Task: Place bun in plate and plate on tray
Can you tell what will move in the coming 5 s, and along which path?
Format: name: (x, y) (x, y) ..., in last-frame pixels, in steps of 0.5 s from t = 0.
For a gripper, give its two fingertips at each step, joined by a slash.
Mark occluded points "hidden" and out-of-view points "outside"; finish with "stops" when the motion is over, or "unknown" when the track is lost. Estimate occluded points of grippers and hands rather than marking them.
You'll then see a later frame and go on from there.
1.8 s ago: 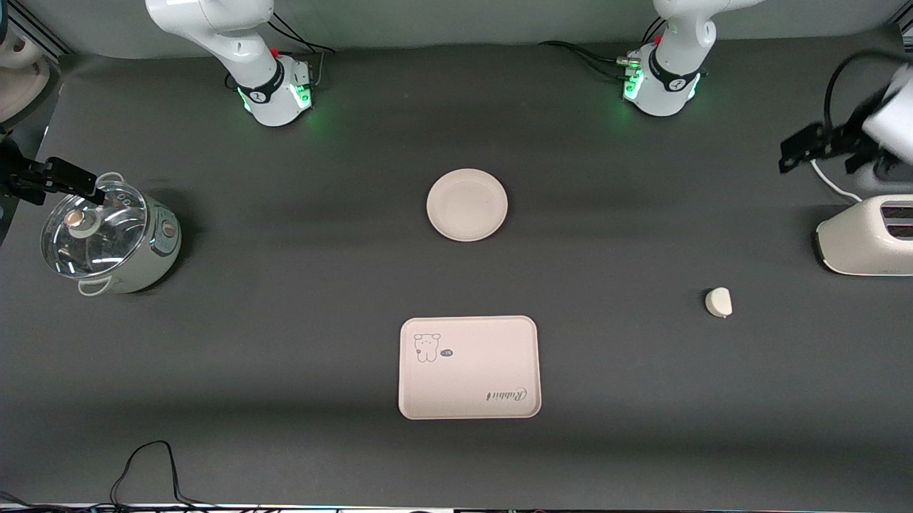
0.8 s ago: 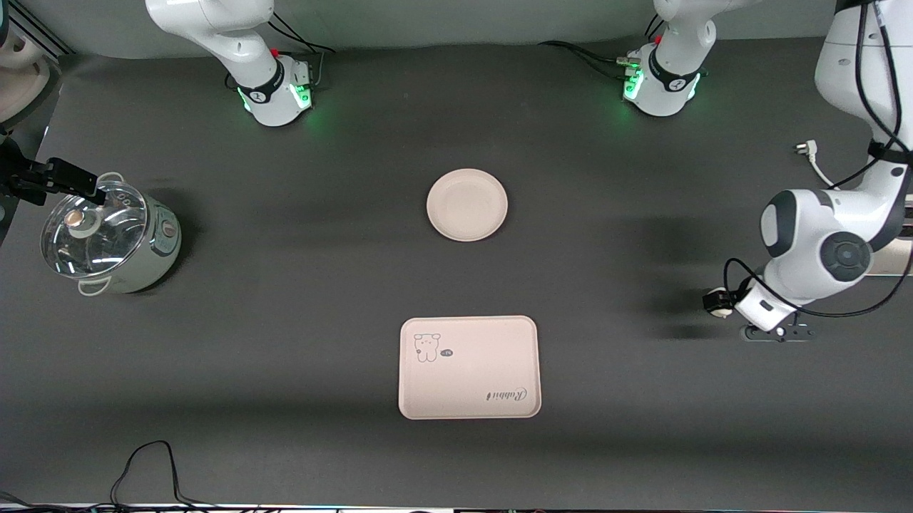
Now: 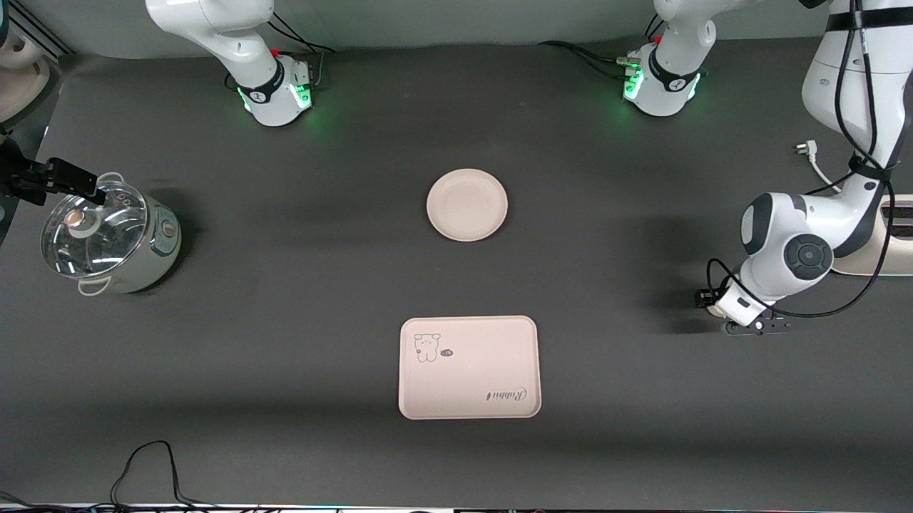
small white bun: (719, 302) (720, 279) (690, 241) (649, 208) hidden hidden hidden hidden hidden hidden hidden
robot's left gripper: (701, 304)/(728, 302) (722, 296)/(729, 296) (695, 231)/(700, 231) (571, 188)/(576, 188) (479, 210)/(483, 209) (465, 220)/(469, 219) (458, 213)/(473, 210) (449, 215)/(483, 208) (449, 215)/(484, 208) (459, 228)/(495, 221) (513, 263)/(556, 258)
robot's right gripper: (47, 200)/(102, 200) (57, 199)/(112, 198) (94, 184)/(150, 181) (156, 136)/(211, 131) (185, 124)/(238, 118) (203, 131)/(254, 125) (203, 135)/(250, 129) (243, 166)/(285, 160) (290, 198)/(328, 194) (305, 217)/(340, 214) (332, 211)/(366, 209)

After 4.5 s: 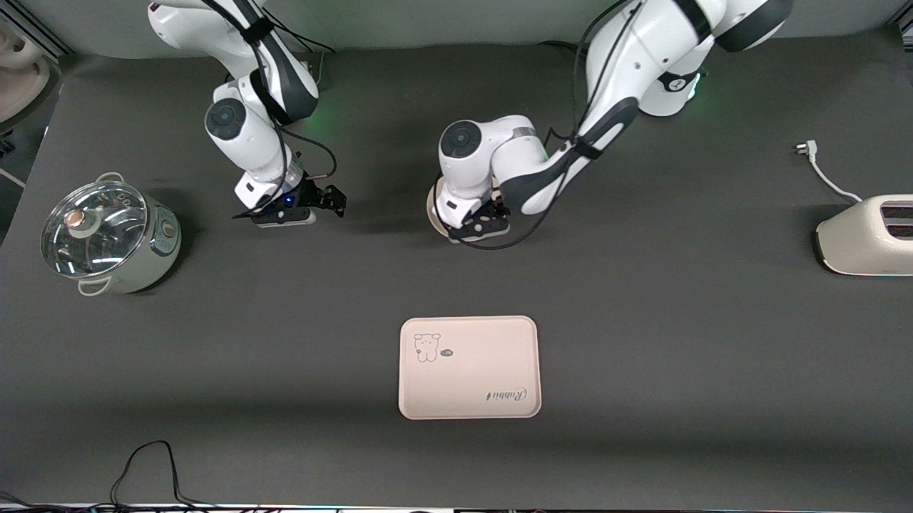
robot's left gripper: (459, 228)/(495, 221) (513, 263)/(556, 258) (606, 291)/(655, 288) (649, 294)/(701, 297) (731, 268)/(788, 276) (764, 206)/(826, 213) (762, 186)/(823, 192) (769, 191)/(829, 189) (761, 194)/(821, 191) stops
robot's right gripper: (305, 217)/(340, 214) (332, 211)/(366, 209) (379, 202)/(413, 200) (409, 212)/(443, 212) (409, 212)/(443, 213) (410, 207)/(443, 207) (406, 208)/(440, 207) (403, 208)/(437, 207) (411, 209)/(432, 208) stops

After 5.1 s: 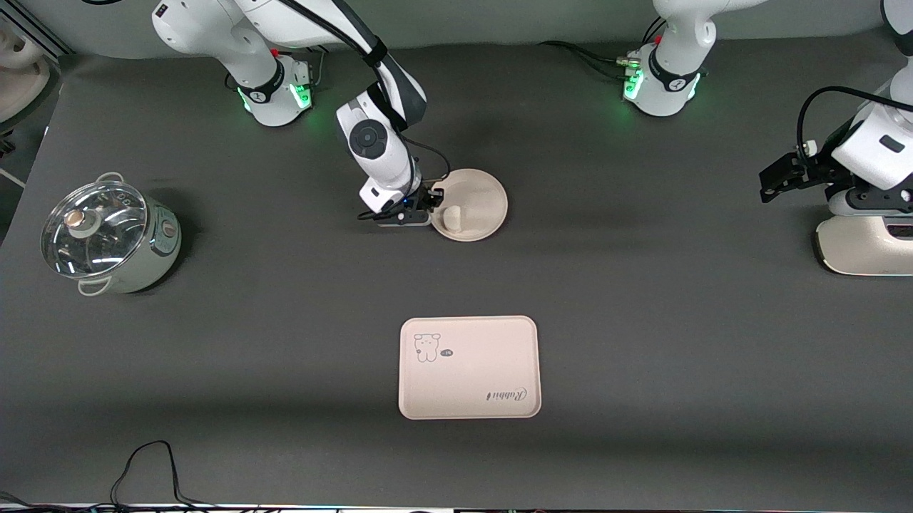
small white bun: (452, 218) (452, 218) (452, 223) (452, 223) (449, 220) (449, 260) (455, 356) (459, 393) (454, 390) stops
round cream plate: (466, 204) (466, 204) (468, 209) (469, 210) (467, 207) (470, 246) (477, 341) (482, 380) (475, 378) stops
robot's left gripper: (765, 198)/(825, 197) (763, 197)/(823, 198) (759, 209)/(817, 210) stops
robot's right gripper: (420, 210)/(432, 210) (425, 210)/(431, 210) (430, 212)/(432, 212) (431, 212)/(433, 212) (419, 204)/(421, 203) (425, 242)/(427, 242) (428, 346)/(430, 346) (436, 372)/(438, 372) (431, 369)/(433, 370) (423, 364)/(436, 367) (401, 356)/(436, 363)

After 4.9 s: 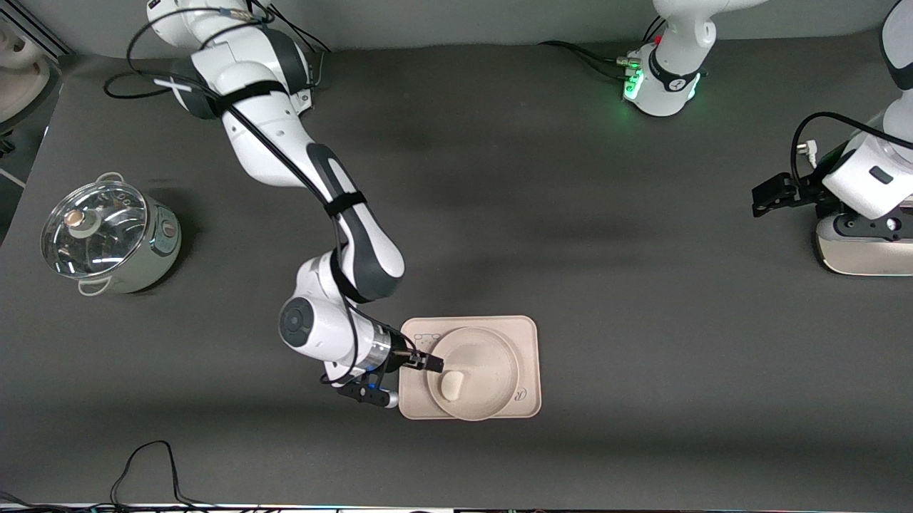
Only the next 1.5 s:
robot's right gripper: (410, 362)/(440, 369) (331, 314)/(374, 317) (120, 217)/(174, 208) (69, 213)/(123, 206)

